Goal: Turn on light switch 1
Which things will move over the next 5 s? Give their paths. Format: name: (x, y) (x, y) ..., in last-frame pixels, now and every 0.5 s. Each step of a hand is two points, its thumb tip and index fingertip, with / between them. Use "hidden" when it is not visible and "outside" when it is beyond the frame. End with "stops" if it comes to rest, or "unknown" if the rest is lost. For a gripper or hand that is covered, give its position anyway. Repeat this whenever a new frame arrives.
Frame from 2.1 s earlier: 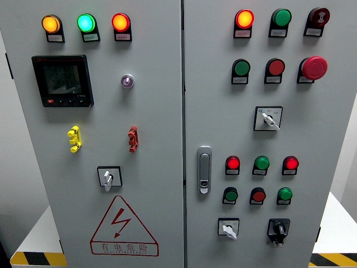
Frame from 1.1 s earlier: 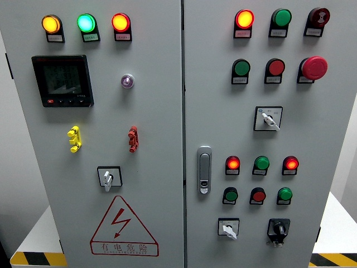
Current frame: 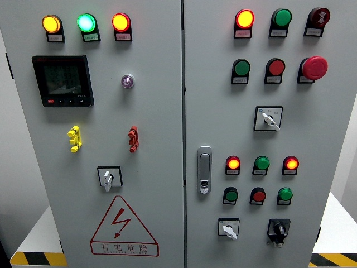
grey robot hand: outside outside outside outside outside (93, 253)/(91, 247) (105, 234)/(102, 231) (111, 213)/(106, 215) (110, 198)/(103, 202) (109, 190)/(102, 194) (110, 184)/(103, 187)

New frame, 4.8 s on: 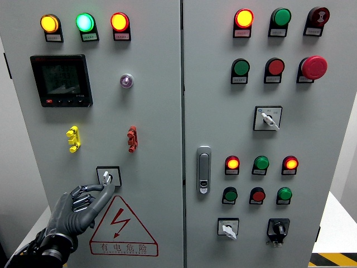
grey robot hand: (110, 186)/(103, 188) (109, 181)/(102, 185) (112, 179)/(103, 184) (112, 178)/(102, 185) (110, 176)/(102, 184) stops

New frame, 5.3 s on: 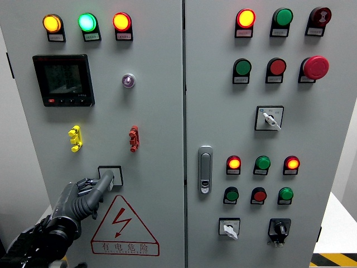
grey robot hand: (110, 173)/(103, 181) (110, 174)/(103, 181) (110, 174)/(104, 181) (108, 175)/(102, 181) (107, 175)/(102, 182) (109, 175)/(102, 182) (113, 176)/(102, 184) (113, 182)/(103, 189) (111, 199)/(102, 205) (101, 238)/(93, 241) outside

